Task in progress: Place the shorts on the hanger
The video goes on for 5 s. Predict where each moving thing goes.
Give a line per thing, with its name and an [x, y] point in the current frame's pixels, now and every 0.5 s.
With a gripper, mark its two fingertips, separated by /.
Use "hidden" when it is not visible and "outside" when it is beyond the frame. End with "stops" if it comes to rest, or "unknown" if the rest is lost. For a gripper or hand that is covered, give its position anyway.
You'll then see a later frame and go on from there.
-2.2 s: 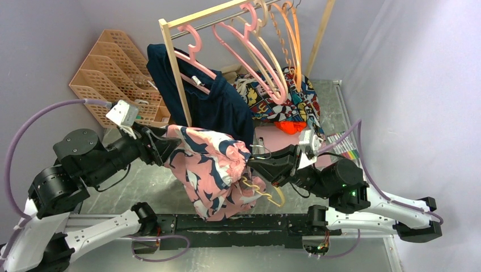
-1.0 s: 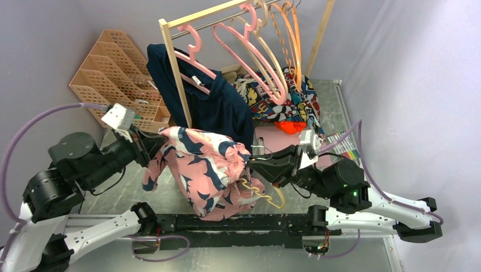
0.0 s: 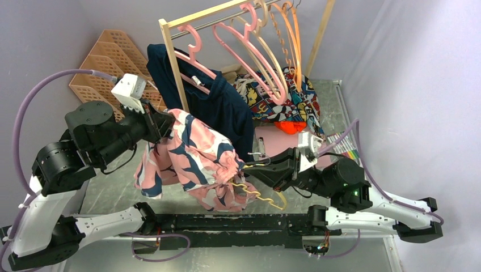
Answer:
pink patterned shorts: [195, 161] [198, 159] [200, 159] [203, 165] [200, 168] [197, 171] [197, 172] [196, 172] [195, 172] [187, 166] [191, 166]
yellow hanger with wavy bar: [229, 164] [223, 160] [217, 157] [214, 159] [205, 161] [197, 163] [201, 164] [199, 163] [196, 162] [194, 159] [205, 159]
robot's left gripper: [175, 117]/[175, 117] [134, 117]/[156, 125] [154, 126]/[165, 143] [186, 136]/[196, 151] [189, 146]/[199, 159] [188, 148]/[196, 157] [186, 144]/[187, 145] [197, 143]/[197, 143] [202, 148]/[206, 153] [184, 139]/[191, 160] [125, 132]/[133, 165]
robot's right gripper: [245, 166]/[245, 165] [254, 157]/[255, 156] [230, 149]/[231, 148] [223, 147]/[223, 146] [210, 147]/[210, 147] [202, 149]/[202, 149] [202, 150]/[202, 149] [199, 151]/[199, 150] [197, 152]/[197, 152] [202, 153]/[202, 152] [229, 154]/[229, 153]

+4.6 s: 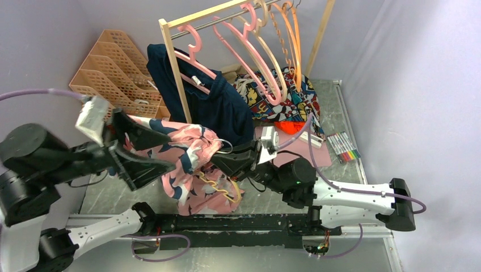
pink patterned shorts: [184, 164] [193, 167] [197, 169] [200, 172] [199, 176] [195, 180] [194, 184] [195, 187] [197, 190] [198, 194] [198, 197]
yellow hanger with wavy bar: [193, 158] [210, 159] [213, 161] [217, 164] [219, 166] [220, 170] [219, 171] [218, 173] [218, 175] [217, 178] [216, 180]
robot's left gripper: [171, 139]/[175, 164] [124, 129]/[136, 156] [135, 136]/[149, 152] [151, 144]/[158, 151] [116, 136]/[116, 136] [140, 126]/[157, 152] [93, 125]/[108, 160] [204, 122]/[207, 155] [209, 140]/[207, 172] [218, 153]/[217, 177] [217, 171]/[217, 177]
robot's right gripper: [206, 152]/[207, 151] [237, 156]/[237, 155] [249, 161]/[249, 160] [249, 162]/[249, 161] [250, 165]/[250, 164] [250, 171]/[250, 170] [253, 166]/[253, 165] [244, 167]/[245, 166] [240, 167]/[241, 167] [232, 171]/[232, 170] [230, 174]/[230, 173]

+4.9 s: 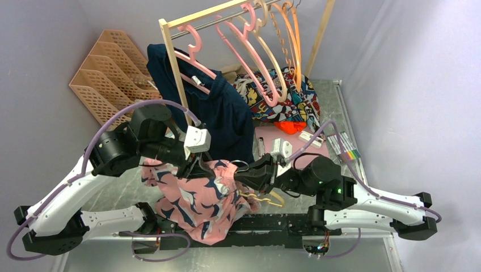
pink patterned shorts: [198, 197] [198, 199] [198, 200] [191, 198] [177, 188] [174, 184] [173, 182] [176, 184] [184, 190] [188, 192] [191, 191]
yellow hanger with wavy bar: [216, 180] [214, 180] [212, 180] [196, 170] [177, 151] [174, 145] [173, 143] [177, 148] [185, 163] [188, 171] [188, 173]
robot's left gripper: [217, 170]/[217, 176] [217, 168]/[215, 184] [214, 179]/[213, 181] [187, 169]/[188, 172] [161, 157]/[162, 160] [154, 150]/[155, 153] [154, 150]/[155, 153] [156, 154]/[157, 156] [167, 171]/[167, 174] [169, 176]/[169, 179] [167, 176]/[167, 179]
robot's right gripper: [230, 173]/[230, 172] [227, 177]/[227, 176] [225, 177]/[225, 173] [244, 171]/[249, 148] [248, 171]/[256, 159] [222, 174]/[231, 166] [220, 165]/[227, 160] [232, 160]/[232, 160] [261, 156]/[261, 156] [267, 155]/[267, 155] [272, 154]/[272, 154]

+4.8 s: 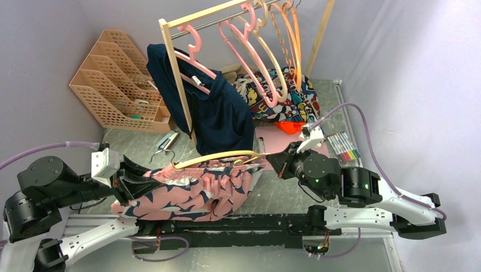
pink patterned shorts: [188, 192] [195, 191] [202, 189] [213, 181] [216, 179] [213, 180] [211, 172] [210, 165] [208, 165] [208, 172] [220, 187]
yellow hanger with wavy bar: [186, 172] [191, 173] [196, 174] [208, 167] [204, 165] [206, 161] [202, 155] [197, 151] [195, 150] [198, 159] [212, 175]
robot's left gripper: [166, 177]/[167, 180] [172, 177]/[173, 180] [176, 180]/[177, 183] [193, 174]/[193, 176] [188, 170]/[189, 173] [190, 166]/[190, 168] [188, 165]/[189, 167] [176, 162]/[176, 164] [175, 162]/[175, 164] [179, 168]/[179, 170] [200, 180]/[200, 183]
robot's right gripper: [269, 155]/[269, 155] [279, 149]/[279, 149] [276, 148]/[276, 148] [247, 128]/[247, 128] [218, 132]/[218, 132] [210, 152]/[210, 152] [199, 166]/[212, 145] [248, 147]/[263, 134] [226, 145]/[230, 141] [241, 146]/[248, 133] [206, 169]/[211, 150]

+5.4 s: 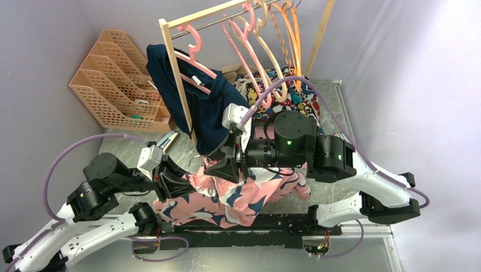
pink patterned shorts: [229, 194] [232, 196] [231, 198] [229, 194] [229, 196] [228, 197] [227, 197] [226, 192] [218, 186] stops
yellow hanger with wavy bar: [222, 183] [224, 183] [225, 181] [224, 175] [222, 178] [222, 179] [221, 179] [219, 174] [205, 172] stops
robot's left gripper: [203, 183]/[203, 185] [203, 184]/[203, 187] [194, 174]/[194, 184] [174, 163]/[178, 182] [186, 147]/[189, 174] [217, 158]/[215, 181] [216, 171]/[216, 177] [209, 169]/[209, 171] [192, 168]/[193, 170] stops
robot's right gripper: [204, 171]/[206, 158] [201, 167]/[201, 167] [217, 160]/[217, 160] [228, 153]/[228, 152] [219, 158]/[219, 158] [218, 162]/[218, 162] [215, 161]/[215, 161] [215, 165]/[221, 148] [246, 153]/[255, 138] [234, 157]/[239, 149] [246, 147]/[246, 147]

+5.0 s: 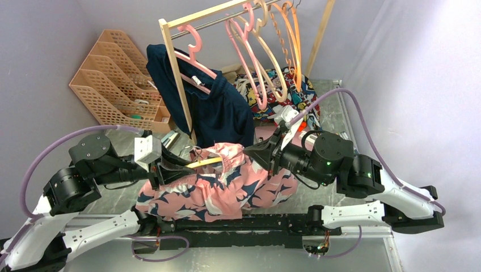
pink patterned shorts: [218, 185] [212, 177] [207, 169] [204, 164] [204, 161] [202, 159] [199, 163] [202, 163] [206, 170] stops
yellow hanger with wavy bar: [204, 169] [196, 162] [188, 155] [185, 150] [185, 148] [184, 144] [184, 144] [187, 144] [198, 147] stops
robot's left gripper: [196, 168]/[196, 170] [187, 164]/[188, 166] [169, 157]/[169, 159] [167, 154]/[168, 157] [169, 153]/[170, 155] [165, 144]/[166, 146] [167, 143]/[168, 145] [175, 143]/[176, 145] [188, 143]/[189, 145] [189, 144]/[190, 146] [190, 147]/[191, 148]
robot's right gripper: [245, 148]/[245, 148] [254, 147]/[266, 135] [256, 150]/[268, 139] [244, 140]/[257, 134] [239, 140]/[239, 140] [233, 155]/[233, 155] [225, 170]/[235, 159] [231, 152]/[241, 137] [215, 137]/[229, 126] [215, 131]/[226, 124] [216, 130]/[216, 130]

